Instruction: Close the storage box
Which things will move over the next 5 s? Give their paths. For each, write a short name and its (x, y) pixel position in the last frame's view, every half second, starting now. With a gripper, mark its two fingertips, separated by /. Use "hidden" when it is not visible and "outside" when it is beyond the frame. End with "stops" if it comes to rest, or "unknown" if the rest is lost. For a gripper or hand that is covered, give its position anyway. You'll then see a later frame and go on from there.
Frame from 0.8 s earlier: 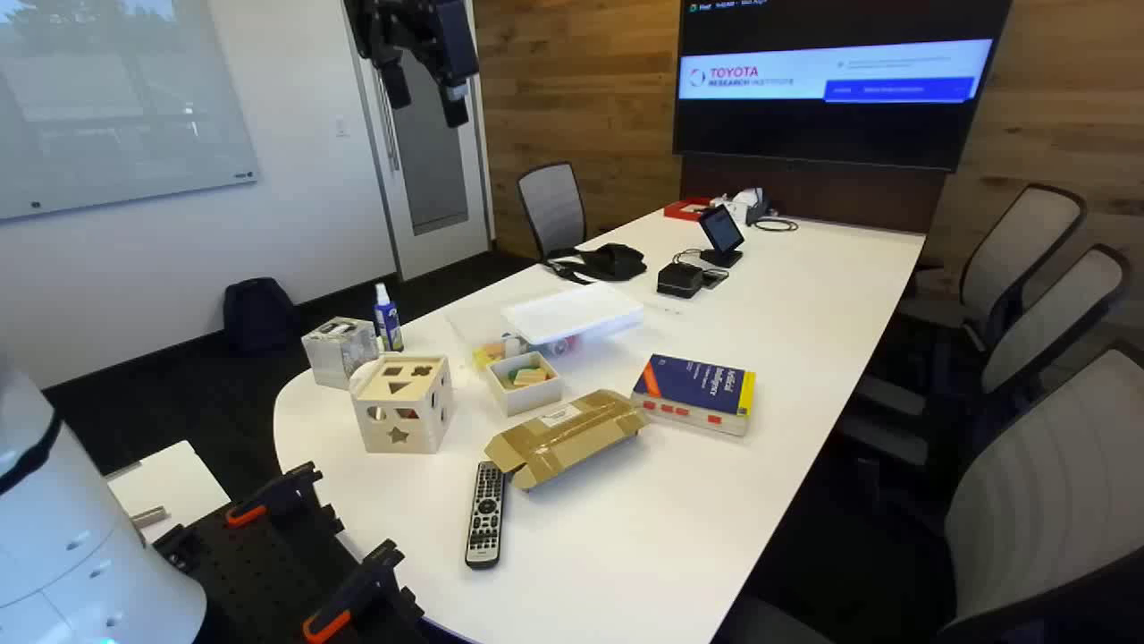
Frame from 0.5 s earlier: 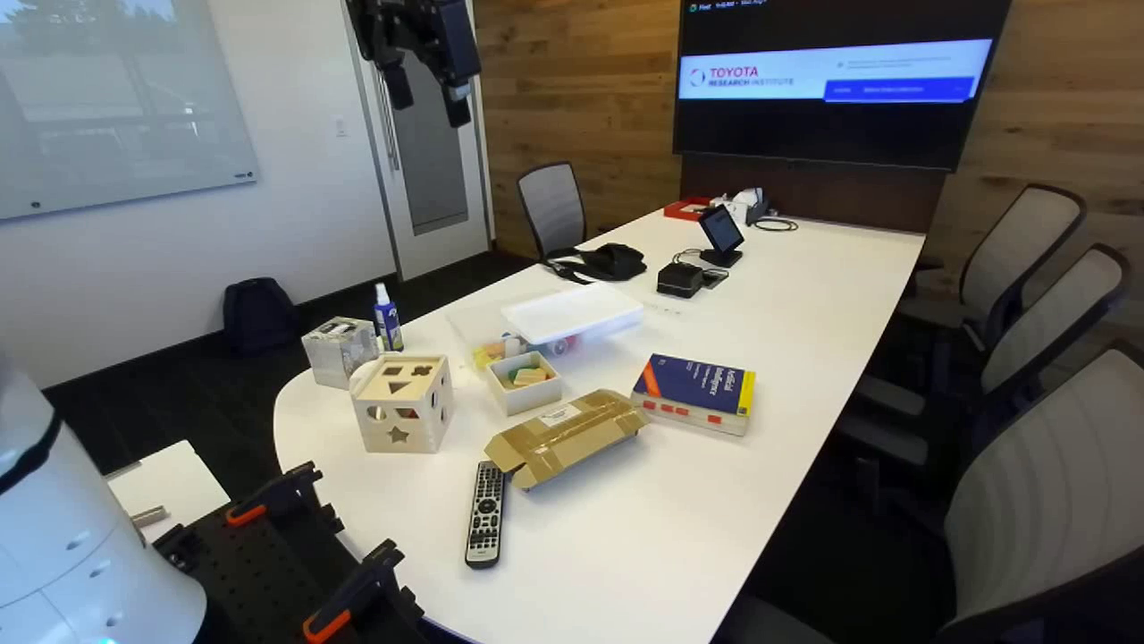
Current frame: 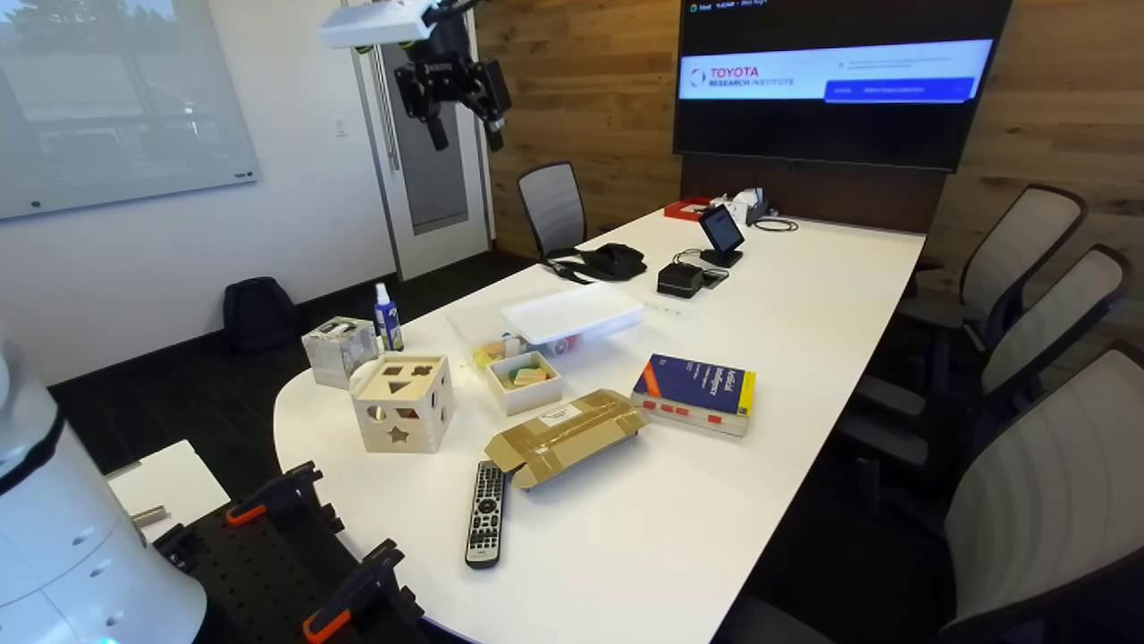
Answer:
translucent white plastic lid: (570, 311) (570, 311) (570, 311) (570, 311) (570, 311) (572, 311) (577, 311) (565, 308) (545, 306) (537, 308) (529, 310)
gripper: (498, 150)/(447, 150) (520, 197)/(474, 209) (525, 244)/(488, 261) (519, 294)/(486, 310) (530, 306)/(500, 322) (533, 323)/(513, 335) (530, 316)/(519, 322) (521, 305)/(510, 312) (497, 304)/(486, 311) (494, 305)/(483, 312) (478, 309)/(467, 316)

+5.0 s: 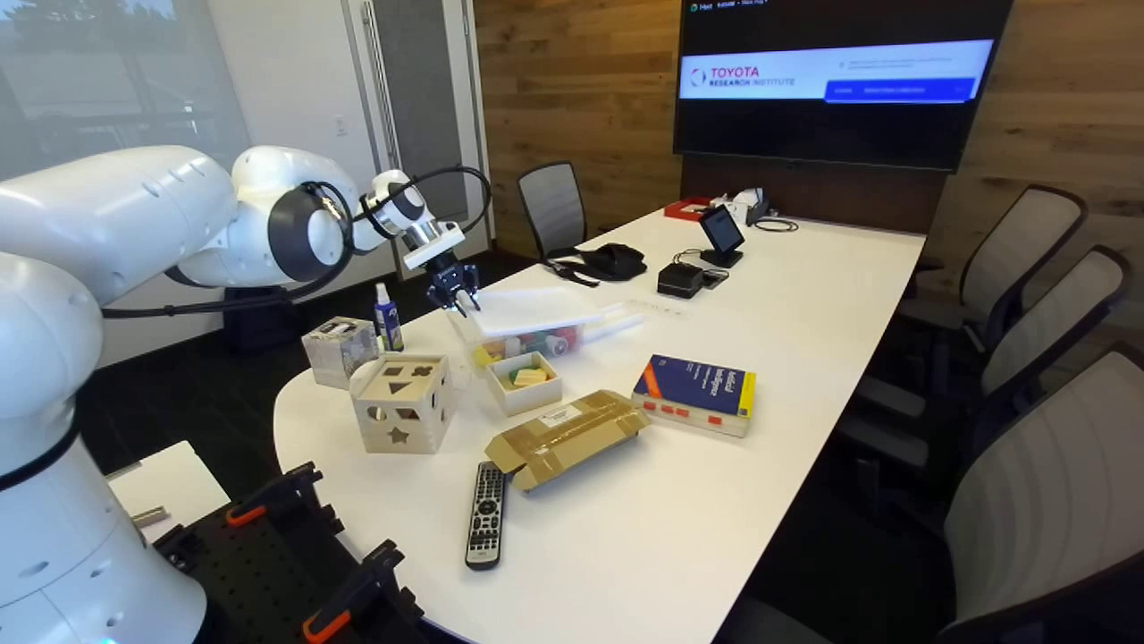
translucent white plastic lid: (529, 310) (524, 314) (518, 318) (512, 322) stops
gripper: (478, 309)/(467, 316) (465, 313)/(453, 319) (463, 319)/(451, 326) (458, 326)/(446, 332) (455, 331)/(443, 336) (451, 336)/(425, 342) (450, 338)/(412, 341) (457, 347)/(420, 349) (461, 352)/(424, 353) (464, 354)/(427, 355) (471, 342)/(435, 344)

